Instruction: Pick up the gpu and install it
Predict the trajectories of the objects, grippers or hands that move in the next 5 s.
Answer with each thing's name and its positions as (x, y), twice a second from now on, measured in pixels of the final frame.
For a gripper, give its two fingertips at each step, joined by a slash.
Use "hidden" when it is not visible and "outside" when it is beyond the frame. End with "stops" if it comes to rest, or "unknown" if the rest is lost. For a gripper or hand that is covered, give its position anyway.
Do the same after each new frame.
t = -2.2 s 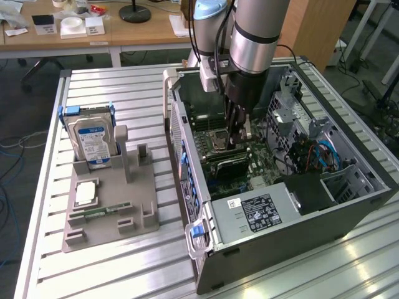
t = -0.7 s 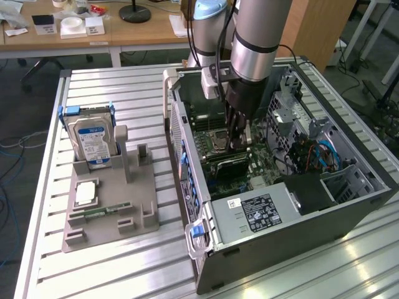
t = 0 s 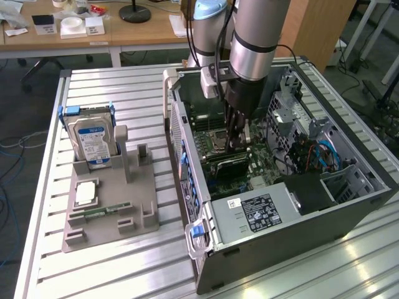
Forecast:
robot gripper: (231, 153)/(229, 148) (230, 154)/(229, 149) (229, 156)/(228, 151) (229, 158)/(228, 153) (229, 159)/(227, 154) (228, 160)/(227, 155) (228, 160)/(227, 155) stops

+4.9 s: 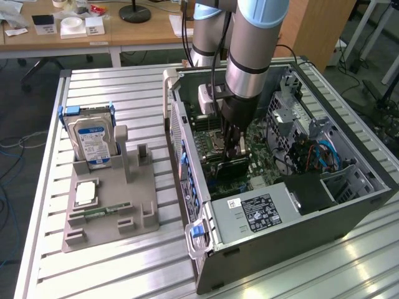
robot gripper: (227, 163)/(226, 158) (227, 163)/(226, 158) (227, 163)/(226, 158) (227, 162)/(226, 157) (227, 160)/(226, 155) (228, 157)/(227, 152) (229, 153)/(228, 148) (230, 149)/(229, 144) (231, 144)/(230, 139) (232, 140)/(231, 135) (233, 137)/(232, 132)

